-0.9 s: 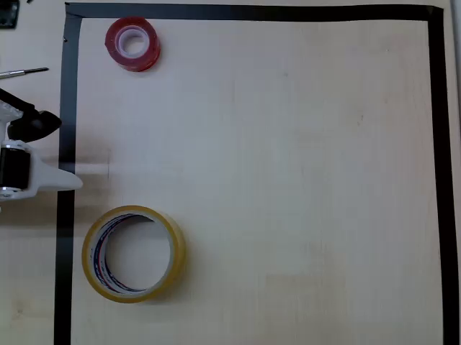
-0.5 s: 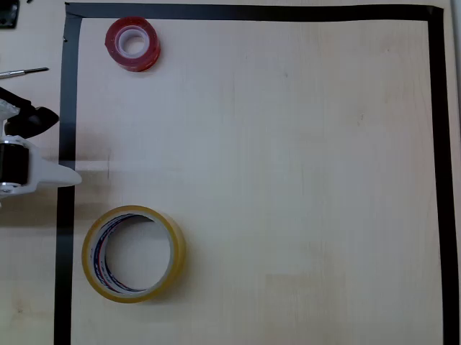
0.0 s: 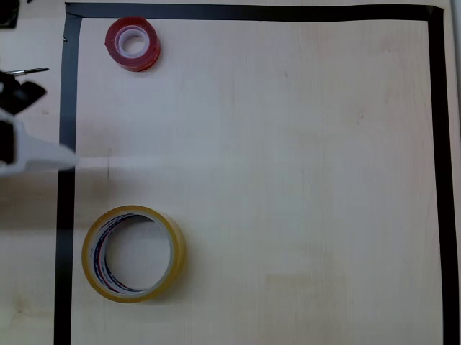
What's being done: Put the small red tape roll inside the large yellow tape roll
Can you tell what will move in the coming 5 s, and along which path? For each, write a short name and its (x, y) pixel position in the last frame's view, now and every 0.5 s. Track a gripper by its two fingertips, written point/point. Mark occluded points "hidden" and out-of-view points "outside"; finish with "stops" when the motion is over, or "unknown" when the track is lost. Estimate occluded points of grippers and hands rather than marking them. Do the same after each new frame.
small red tape roll: (133, 44) (133, 44) (133, 44) (133, 44) (133, 44) (131, 44) (124, 47) (125, 46) (126, 50) (140, 65) (155, 88)
gripper: (77, 162)/(77, 162) (77, 72)/(77, 72) (82, 41)/(89, 32) (104, 43)/(113, 33) (118, 53)/(128, 44) (118, 55)/(127, 45) (110, 61)/(121, 51) (113, 68)/(127, 56) (109, 73)/(123, 61) (134, 97)/(148, 89) (141, 102)/(147, 99)

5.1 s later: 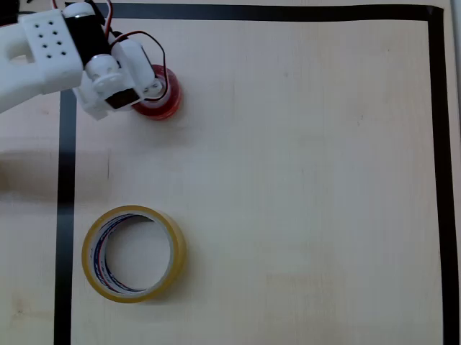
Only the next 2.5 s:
small red tape roll: (154, 92) (187, 139) (159, 247) (130, 244) (128, 249) (125, 258)
gripper: (136, 106)/(143, 103) (165, 151)/(173, 149) (138, 249)/(146, 249) (111, 245)/(118, 246) (110, 249)/(118, 250) (107, 248)/(130, 252)

